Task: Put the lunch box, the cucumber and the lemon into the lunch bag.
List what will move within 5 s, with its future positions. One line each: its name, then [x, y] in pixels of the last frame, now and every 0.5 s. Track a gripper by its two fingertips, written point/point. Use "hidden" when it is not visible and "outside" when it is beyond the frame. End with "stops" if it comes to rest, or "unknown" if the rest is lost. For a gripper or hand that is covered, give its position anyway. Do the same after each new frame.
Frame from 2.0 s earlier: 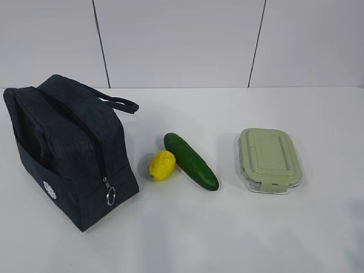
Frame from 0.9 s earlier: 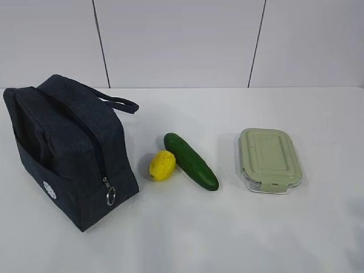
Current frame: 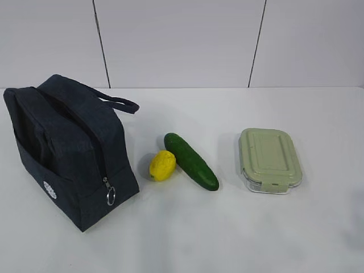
robot's right gripper: outside outside outside [326, 118]/[356, 118] [304, 116]/[323, 125] [303, 140]/[315, 149] [294, 135]/[305, 144] [280, 140]/[291, 148] [278, 144]/[290, 152] [279, 146]/[292, 155] [273, 147]/[285, 156]

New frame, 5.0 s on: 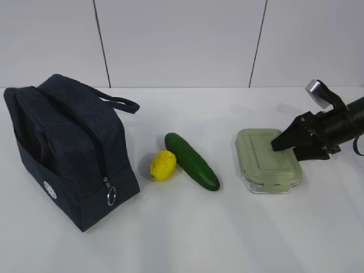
green-lidded glass lunch box: [268, 160] [265, 161] [262, 162] [261, 161] [261, 161] [262, 155] [265, 147] [268, 139] [270, 132] [271, 126] [273, 120]
robot's right gripper: [273, 147]/[285, 156] [271, 151]/[280, 159] [270, 150]/[279, 158] [270, 150]/[278, 158] [269, 148]/[277, 156] [269, 148]/[277, 156] [272, 143]/[281, 152] [275, 132]/[285, 141] [281, 106]/[291, 116] stops

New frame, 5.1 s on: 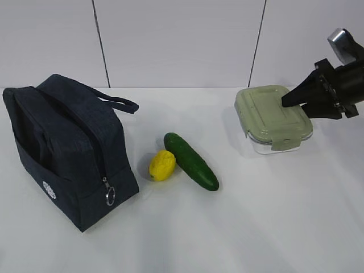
navy lunch bag: [72, 151] [72, 151] [72, 151] [72, 151] [72, 151] [72, 152] [74, 156] [76, 161] [78, 166] [76, 163] [77, 158]
green-lidded glass lunch box: [273, 119] [272, 118] [272, 116] [271, 116] [272, 116] [272, 116] [264, 115] [254, 115] [243, 114] [227, 107] [203, 97]
robot's left gripper: outside outside outside outside/[8, 84] [22, 109]/[32, 85] [38, 119]/[40, 116] [47, 130]/[47, 130] [54, 121]/[54, 121] [48, 125]/[48, 125] [50, 105]/[50, 105] [60, 114]/[60, 114]
robot's right gripper: [281, 103]/[291, 113] [280, 102]/[290, 112] [279, 99]/[289, 109] [279, 99]/[288, 109] [279, 99]/[288, 109] [279, 99]/[288, 109] [278, 97]/[288, 108] [274, 97]/[284, 109] [250, 97]/[260, 108] [238, 88]/[249, 100] [219, 82]/[229, 96]

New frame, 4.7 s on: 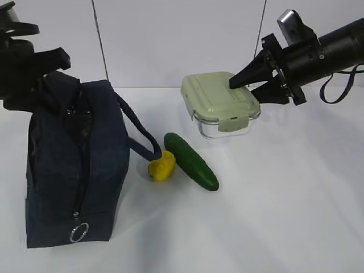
navy lunch bag: [75, 161] [78, 156] [80, 153] [79, 153] [80, 153] [75, 158] [76, 150] [80, 148] [84, 146] [82, 144] [96, 145]
green-lidded glass lunch box: [220, 104] [189, 91] [155, 88] [135, 82] [128, 91] [126, 108] [120, 115] [110, 123] [101, 131] [96, 132] [105, 156]
robot's left gripper: [59, 111]/[59, 111] [60, 110]/[60, 110] [62, 106]/[62, 106] [61, 106]/[61, 106] [62, 105]/[62, 105] [64, 105]/[64, 105] [77, 97]/[77, 97] [84, 90]/[84, 90] [90, 93]/[90, 93] [94, 89]/[94, 89] [95, 88]/[95, 88]
robot's right gripper: [228, 86]/[239, 100] [207, 69]/[219, 84] [163, 64]/[181, 78] [143, 58]/[162, 73] [139, 62]/[160, 76] [129, 83]/[151, 93] [126, 94]/[147, 101] [99, 103]/[121, 109] [93, 105]/[115, 111] [88, 102]/[110, 110] [80, 114]/[104, 124]

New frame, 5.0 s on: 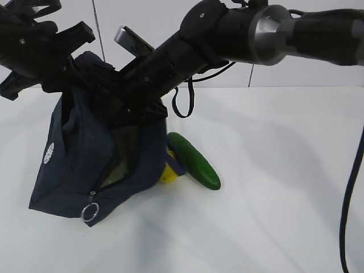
navy lunch bag: [96, 145] [96, 146] [85, 147] [78, 148] [77, 148] [78, 148] [79, 148] [80, 147] [81, 146] stops
green cucumber: [193, 161] [192, 162] [192, 162] [193, 161] [193, 161] [194, 161] [195, 159] [195, 154] [189, 112] [155, 85] [125, 92]
robot's left gripper: [95, 88]/[95, 88] [91, 88]/[91, 88] [67, 94]/[67, 94] [62, 100]/[62, 100] [62, 100]/[62, 100] [63, 100]/[63, 100] [64, 99]/[64, 99] [65, 97]/[65, 97] [65, 96]/[65, 96] [66, 94]/[66, 94] [66, 93]/[66, 93]
robot's right gripper: [80, 114]/[104, 124] [80, 122]/[105, 132] [107, 94]/[131, 104] [187, 103]/[207, 96] [185, 136]/[203, 128] [181, 151]/[200, 141] [180, 163]/[197, 153] [181, 159]/[194, 152] [172, 110]/[187, 105] [134, 74]/[153, 79] [97, 83]/[120, 90]

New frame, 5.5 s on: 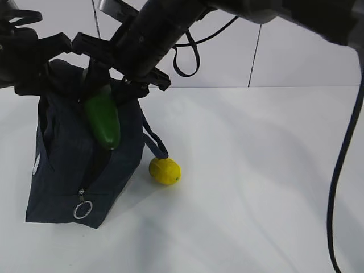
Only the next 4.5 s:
robot's right gripper: [83, 98]/[106, 105] [72, 113]/[95, 121] [66, 94]/[98, 108] [110, 49]/[138, 56] [152, 59]/[180, 59] [189, 138]/[208, 129] [206, 182]/[222, 169] [210, 195]/[225, 177] [199, 172]/[214, 156] [180, 189]/[197, 166]

